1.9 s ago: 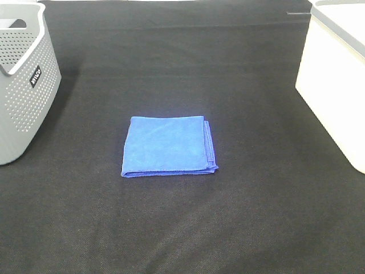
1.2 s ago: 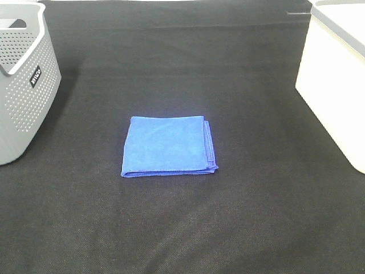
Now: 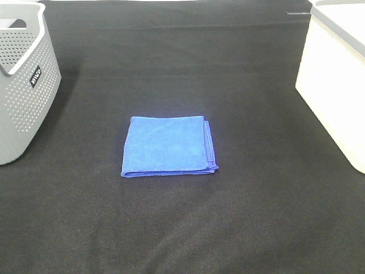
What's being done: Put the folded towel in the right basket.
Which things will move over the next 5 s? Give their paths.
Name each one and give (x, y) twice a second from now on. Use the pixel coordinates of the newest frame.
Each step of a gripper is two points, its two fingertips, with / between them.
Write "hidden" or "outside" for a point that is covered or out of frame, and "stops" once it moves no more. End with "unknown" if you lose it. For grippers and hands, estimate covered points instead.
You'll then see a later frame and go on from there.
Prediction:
folded blue towel: (168, 147) (168, 147) (168, 147) (168, 147) (168, 147) (168, 147) (168, 147) (166, 147) (159, 148) (192, 119) (272, 58)
black robot gripper: outside outside outside outside outside outside (231, 98)/(270, 119) (202, 124)/(232, 143) (171, 135)/(194, 145) (155, 142)/(174, 147) outside

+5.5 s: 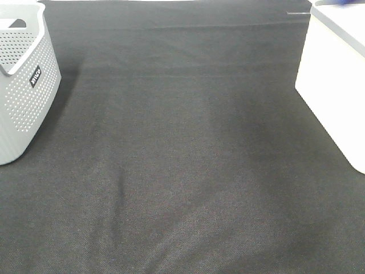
folded blue towel: (346, 1) (363, 36) hidden hidden hidden hidden hidden hidden hidden hidden hidden

